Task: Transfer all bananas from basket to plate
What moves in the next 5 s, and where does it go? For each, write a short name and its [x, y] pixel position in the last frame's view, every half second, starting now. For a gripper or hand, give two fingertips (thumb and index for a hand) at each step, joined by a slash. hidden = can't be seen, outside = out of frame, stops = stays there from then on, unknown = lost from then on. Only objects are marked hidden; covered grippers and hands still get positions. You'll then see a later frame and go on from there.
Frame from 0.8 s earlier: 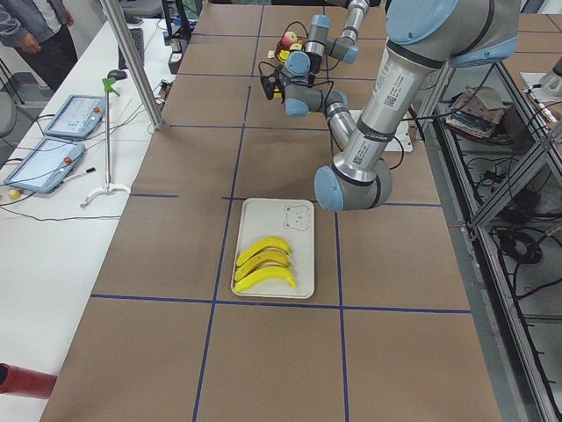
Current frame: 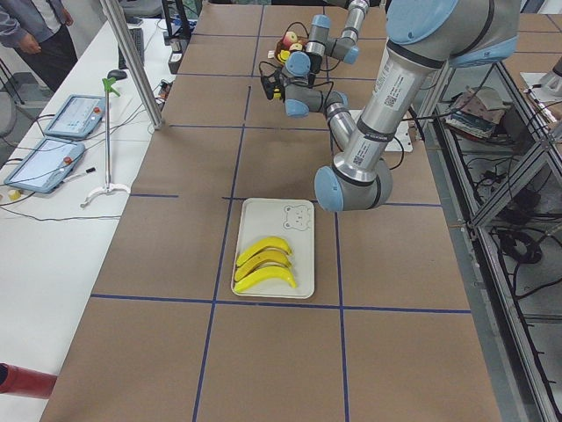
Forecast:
yellow banana: [294, 91] [287, 102] [280, 113] [273, 124] [275, 137] [278, 149] [278, 163] [273, 179] [270, 195] [267, 211] [265, 228]
hand on the left: [40, 46]/[37, 51] [39, 46]/[36, 51] [38, 46]/[36, 51] [37, 46]/[35, 51] [43, 46]/[41, 52] [49, 46]/[46, 52] [52, 53]/[49, 59] [48, 68]/[45, 74] [52, 58]/[51, 64] [61, 37]/[60, 43] [69, 15]/[70, 22]
hand on the right: [68, 21]/[70, 25] [66, 21]/[69, 25] [64, 21]/[67, 25] [62, 21]/[66, 25] outside outside outside [46, 33]/[49, 38] outside outside outside
robot's left gripper: [282, 99]/[279, 90] [282, 98]/[279, 90] [279, 105]/[276, 97] [262, 128]/[258, 120] [254, 145]/[250, 138] [263, 158]/[259, 151] [267, 171]/[264, 165] [260, 188]/[256, 182] [256, 217]/[250, 210] [253, 235]/[246, 229] [254, 239]/[241, 225]
robot's right gripper: [305, 103]/[303, 104] [304, 99]/[300, 102] [301, 98]/[298, 101] [293, 92]/[291, 92] [287, 78]/[288, 76] [289, 64]/[288, 57] [288, 46]/[283, 36] [288, 28]/[281, 19] [288, 21]/[280, 14] stops

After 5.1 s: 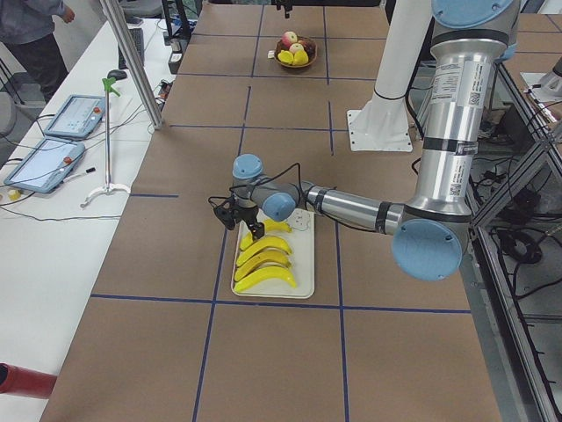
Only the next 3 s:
hand on the left: [70, 13]/[71, 20] [36, 53]/[35, 60] [29, 64]/[28, 71] [41, 56]/[39, 62] [32, 59]/[30, 65] [21, 62]/[18, 68] [14, 64]/[11, 70]
hand on the right: outside [50, 39]/[54, 43] [51, 34]/[56, 39] [53, 27]/[58, 31] [55, 30]/[60, 35] [58, 33]/[61, 39] [59, 35]/[62, 41]
robot's left gripper: [254, 239]/[240, 224] [245, 247]/[236, 224] [242, 272]/[244, 245] [243, 299]/[253, 269] [252, 303]/[260, 272] [253, 303]/[261, 272] [262, 305]/[270, 274]
robot's right gripper: [288, 20]/[280, 12] [290, 13]/[281, 6] [293, 4]/outside outside outside stops

